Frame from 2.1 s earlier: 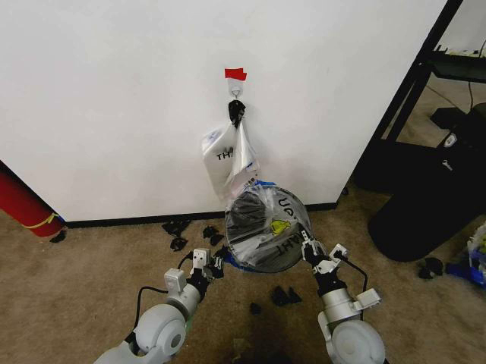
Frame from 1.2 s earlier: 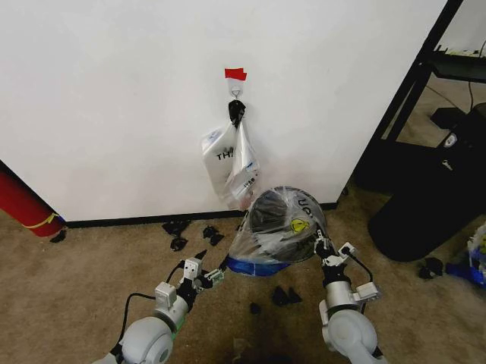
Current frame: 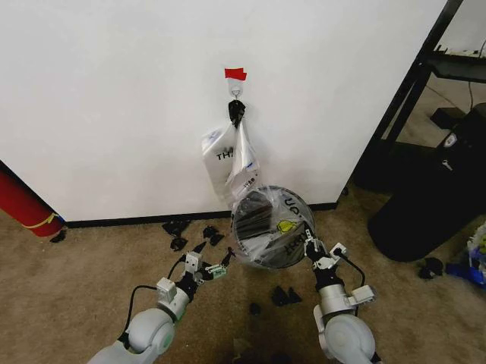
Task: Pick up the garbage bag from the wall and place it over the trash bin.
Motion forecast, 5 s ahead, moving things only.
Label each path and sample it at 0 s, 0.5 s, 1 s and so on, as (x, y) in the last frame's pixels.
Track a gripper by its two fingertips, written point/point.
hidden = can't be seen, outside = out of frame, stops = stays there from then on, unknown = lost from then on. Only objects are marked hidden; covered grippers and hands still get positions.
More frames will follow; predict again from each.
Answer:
red trash bin: (272, 226) (282, 227) (274, 226) (257, 230) (244, 237) (237, 244) (229, 250) (227, 253) (221, 258) (215, 263) (211, 269)
clear smiley garbage bag with blue edge: (272, 228) (283, 228) (274, 228) (256, 233) (243, 239) (235, 244) (226, 252) (224, 256) (218, 260) (212, 265) (207, 269)
robot's left gripper: (207, 243)/(231, 252) (213, 238)/(237, 254) (231, 227)/(248, 232) (248, 237)/(249, 238) (241, 243)/(241, 243) (233, 248)/(233, 248) (223, 247)/(223, 247) (233, 249)/(233, 249) (231, 249)/(231, 249) (226, 243)/(226, 243) (221, 236)/(221, 236)
robot's right gripper: (307, 223)/(307, 223) (315, 226)/(315, 226) (309, 221)/(308, 221) (290, 223)/(289, 223) (279, 226)/(278, 226) (269, 230)/(268, 230) (260, 236)/(260, 236) (261, 237)/(261, 238) (254, 242)/(254, 242) (250, 247)/(249, 247) (245, 254)/(244, 254)

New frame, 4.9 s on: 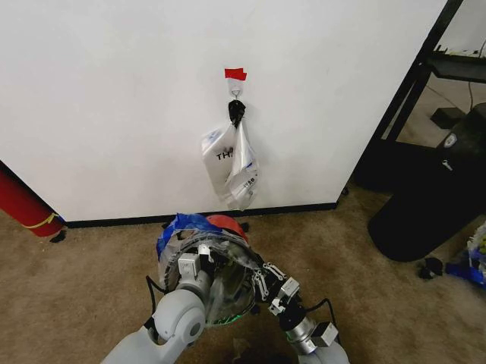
red trash bin: (212, 268) (210, 273) (209, 275) (218, 272) (218, 272) (213, 269) (219, 268) (230, 262) (223, 267) (222, 266) (225, 261)
clear smiley garbage bag with blue edge: (208, 268) (203, 272) (200, 276) (209, 274) (209, 275) (204, 273) (211, 270) (222, 264) (216, 269) (215, 269) (217, 264)
robot's left gripper: (222, 237)/(222, 237) (220, 237)/(220, 237) (223, 242)/(223, 242) (228, 252)/(229, 252) (239, 255)/(239, 255) (232, 248)/(232, 248) (235, 249)/(235, 249) (246, 263)/(246, 263) (254, 271)/(254, 271) (243, 259)/(243, 259) (239, 253)/(239, 253)
robot's right gripper: (246, 252)/(246, 253) (242, 259)/(241, 259) (242, 258)/(242, 259) (249, 254)/(249, 254) (251, 254)/(251, 254) (244, 255)/(244, 255) (251, 252)/(250, 252) (260, 246)/(260, 247) (256, 249)/(256, 249) (251, 253)/(250, 253) (249, 252)/(248, 252)

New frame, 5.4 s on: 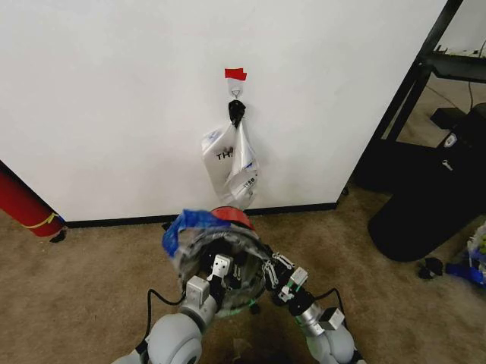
red trash bin: (226, 258) (251, 234) (262, 245) (264, 253) (268, 260) (274, 263) (276, 267) (279, 271) (277, 280) (276, 288) (274, 279)
clear smiley garbage bag with blue edge: (219, 260) (251, 237) (260, 247) (262, 257) (266, 263) (270, 267) (272, 273) (275, 279) (275, 286) (277, 294) (275, 284)
robot's left gripper: (239, 251)/(239, 251) (242, 235)/(242, 235) (229, 210)/(243, 215) (206, 206)/(235, 219) (197, 206)/(226, 218) (201, 206)/(229, 219) (217, 221)/(242, 241) (209, 220)/(233, 238) (223, 222)/(244, 244) (221, 218)/(241, 241) (227, 219)/(247, 245)
robot's right gripper: (253, 248)/(252, 249) (283, 227)/(283, 227) (295, 231)/(295, 231) (293, 236)/(293, 236) (296, 239)/(296, 240) (303, 237)/(303, 238) (303, 244)/(303, 244) (303, 250)/(302, 250) (305, 247)/(305, 248) (304, 256)/(303, 257) (304, 248)/(304, 249)

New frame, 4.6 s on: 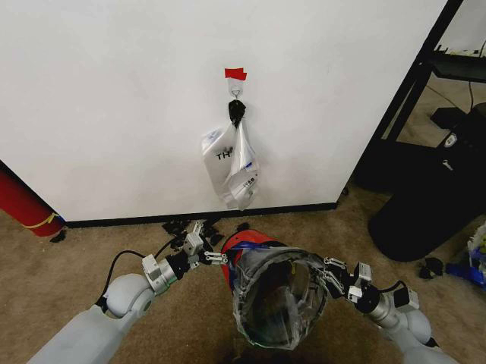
red trash bin: (276, 289) (274, 276) (276, 280) (275, 279) (274, 279) (272, 278) (279, 245) (298, 213) (289, 228) (277, 238) (263, 249)
clear smiley garbage bag with blue edge: (278, 295) (274, 281) (274, 283) (275, 283) (276, 283) (275, 282) (279, 248) (298, 214) (288, 226) (275, 236) (262, 247)
robot's left gripper: (221, 219)/(240, 242) (228, 218)/(247, 245) (216, 202)/(236, 226) (218, 210)/(235, 235) (221, 213)/(237, 239) (217, 212)/(234, 237) (197, 198)/(220, 213) (199, 228)/(222, 244) (212, 239)/(235, 260) (193, 230)/(219, 246) (163, 219)/(194, 231)
robot's right gripper: (304, 256)/(304, 257) (304, 246)/(304, 247) (305, 248)/(305, 249) (309, 248)/(309, 248) (306, 248)/(306, 249) (304, 249)/(304, 249) (313, 229)/(312, 230) (335, 212)/(335, 212) (326, 220)/(326, 220) (310, 227)/(310, 226) (291, 237)/(291, 237)

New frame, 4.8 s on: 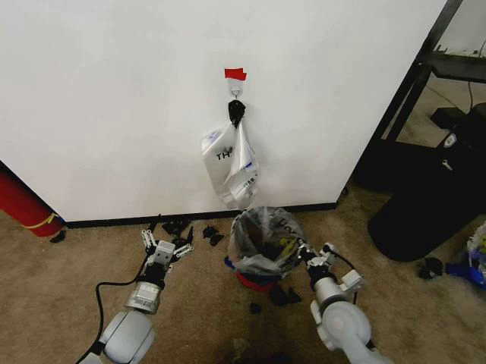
red trash bin: (267, 248) (258, 251) (254, 252) stops
clear smiley garbage bag with blue edge: (266, 245) (257, 250) (252, 250) stops
robot's left gripper: (161, 216)/(191, 227) (169, 223)/(199, 234) (172, 222)/(202, 234) (172, 223)/(203, 234) (184, 225)/(216, 237) (231, 224)/(257, 247) (240, 237)/(264, 259) (234, 234)/(261, 250) (189, 207)/(222, 212) (122, 192)/(157, 190) (137, 190)/(171, 190)
robot's right gripper: (299, 236)/(299, 236) (285, 242)/(284, 242) (284, 242)/(284, 242) (288, 243)/(279, 239) (295, 248)/(277, 240) (296, 248)/(278, 242) (295, 246)/(277, 240) (293, 241)/(276, 236) (328, 217)/(297, 225) (390, 221)/(349, 221) (375, 222)/(335, 223)

